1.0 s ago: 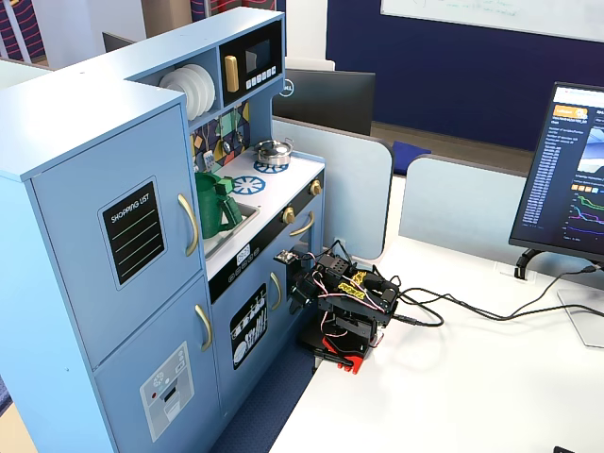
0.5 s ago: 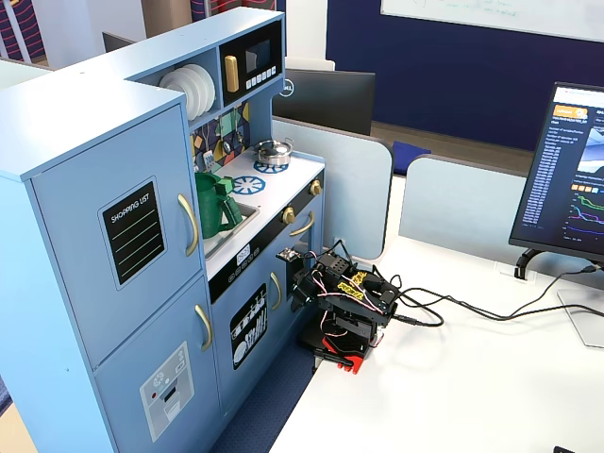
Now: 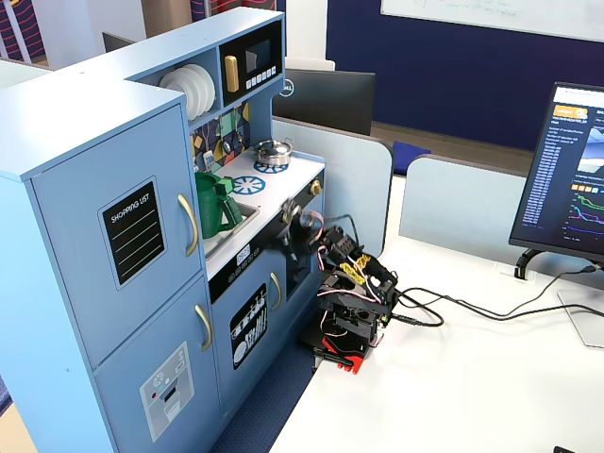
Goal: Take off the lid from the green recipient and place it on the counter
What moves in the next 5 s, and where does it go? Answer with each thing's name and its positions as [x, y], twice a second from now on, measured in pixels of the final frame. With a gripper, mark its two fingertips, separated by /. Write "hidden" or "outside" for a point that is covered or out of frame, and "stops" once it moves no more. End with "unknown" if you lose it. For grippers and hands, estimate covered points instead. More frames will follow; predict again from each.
green lid: [210, 182] [210, 182] [210, 182] [210, 182] [210, 182] [209, 182] [211, 180] [229, 181] [247, 182] [261, 183] [262, 185]
black robot gripper: [261, 248]/[267, 243] [243, 224]/[256, 211] [225, 204]/[245, 184] [215, 201]/[233, 181] [210, 196]/[226, 178] [214, 186]/[224, 177] [216, 184]/[227, 175] [235, 183]/[245, 175] [254, 181]/[264, 176] [268, 181]/[280, 177] [264, 185]/[281, 179]

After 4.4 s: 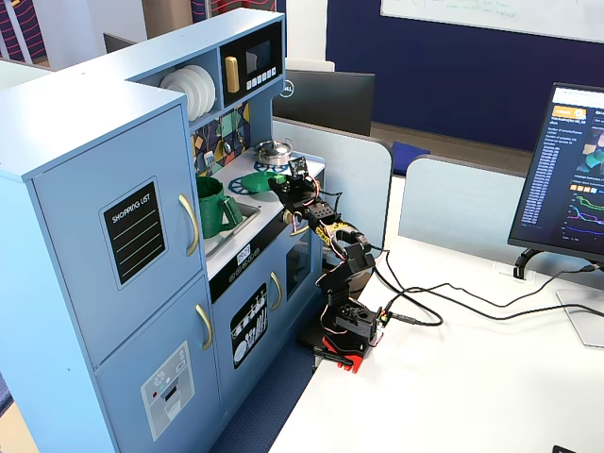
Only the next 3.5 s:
black robot gripper: [269, 180]/[279, 176] [265, 184]/[281, 178] [261, 188]/[282, 180] [258, 192]/[283, 182] [278, 202]/[288, 195] [271, 276]/[277, 271] [261, 293]/[267, 289] [292, 315]/[293, 309]

